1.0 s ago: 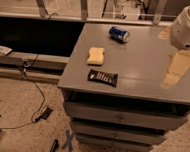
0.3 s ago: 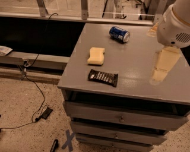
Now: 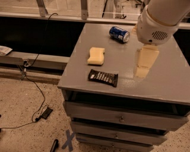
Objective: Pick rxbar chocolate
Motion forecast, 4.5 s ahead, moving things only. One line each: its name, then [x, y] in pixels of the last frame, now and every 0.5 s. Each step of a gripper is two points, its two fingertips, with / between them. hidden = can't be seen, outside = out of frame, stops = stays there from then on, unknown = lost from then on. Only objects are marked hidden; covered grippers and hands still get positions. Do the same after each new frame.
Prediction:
black chocolate rxbar: [103, 78] [103, 78] [103, 78] [103, 78] [103, 78] [103, 78] [103, 78] [103, 78] [102, 82] [102, 82]
robot gripper: [138, 79]/[133, 33] [124, 79]/[120, 35] [113, 81]/[114, 41] [109, 87]/[113, 48] [107, 93]/[113, 57] [105, 95]/[111, 64] [103, 93]/[108, 69] [103, 92]/[106, 70] [102, 88]/[104, 75] [103, 88]/[104, 75]

